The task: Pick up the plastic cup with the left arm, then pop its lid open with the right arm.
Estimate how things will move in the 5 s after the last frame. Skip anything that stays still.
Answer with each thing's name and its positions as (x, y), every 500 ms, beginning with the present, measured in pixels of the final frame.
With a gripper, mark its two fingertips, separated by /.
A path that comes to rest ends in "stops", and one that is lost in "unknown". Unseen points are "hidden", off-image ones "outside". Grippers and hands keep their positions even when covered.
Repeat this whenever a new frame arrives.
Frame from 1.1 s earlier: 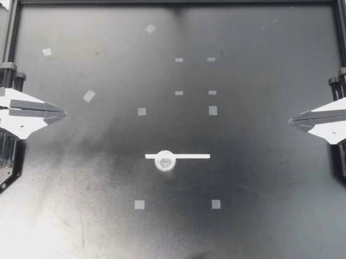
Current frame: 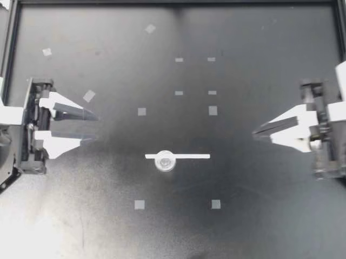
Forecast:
clear plastic cup: (165, 161) (165, 161) (165, 161) (165, 161) (165, 161) (162, 165) (161, 168) (159, 156) (157, 137) (155, 121) (156, 124)
clear round plastic lid: (165, 161) (165, 161) (165, 161) (165, 161) (165, 161) (166, 164) (167, 166) (164, 154) (160, 135) (158, 119) (167, 119)
robot's left gripper: (91, 115)/(89, 140) (109, 131)/(107, 158) (129, 148)/(128, 174) (143, 152)/(142, 180) (152, 154)/(151, 181) (157, 155)/(157, 182) (159, 156)/(160, 182) (156, 161)/(157, 176) (163, 138)/(163, 150) (152, 117)/(153, 130) (153, 120)/(154, 133)
robot's right gripper: (260, 131)/(260, 131) (212, 144)/(212, 144) (181, 154)/(181, 154) (179, 157)/(179, 157) (174, 158)/(174, 158) (176, 160)/(176, 160) (176, 160)/(176, 160) (182, 159)/(182, 159) (188, 158)/(196, 141) (191, 137)/(188, 133) (180, 136)/(175, 130)

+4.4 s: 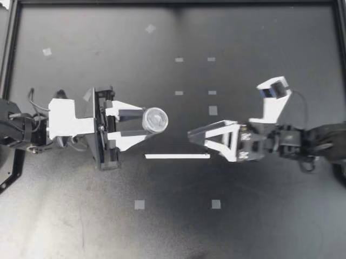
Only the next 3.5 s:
clear plastic cup: (155, 121) (156, 123) (157, 126) (152, 126) (140, 124) (133, 123) stops
clear round plastic lid: (156, 119) (165, 119) (175, 118) (181, 123) (185, 134) (187, 140) stops
robot's left gripper: (151, 117)/(153, 131) (153, 119)/(154, 133) (154, 124)/(155, 137) (153, 124)/(153, 137) (133, 120)/(132, 135) stops
robot's right gripper: (200, 136)/(196, 131) (181, 137)/(177, 132) (192, 114)/(176, 106) (222, 146)/(206, 109) (223, 153)/(215, 112) stops

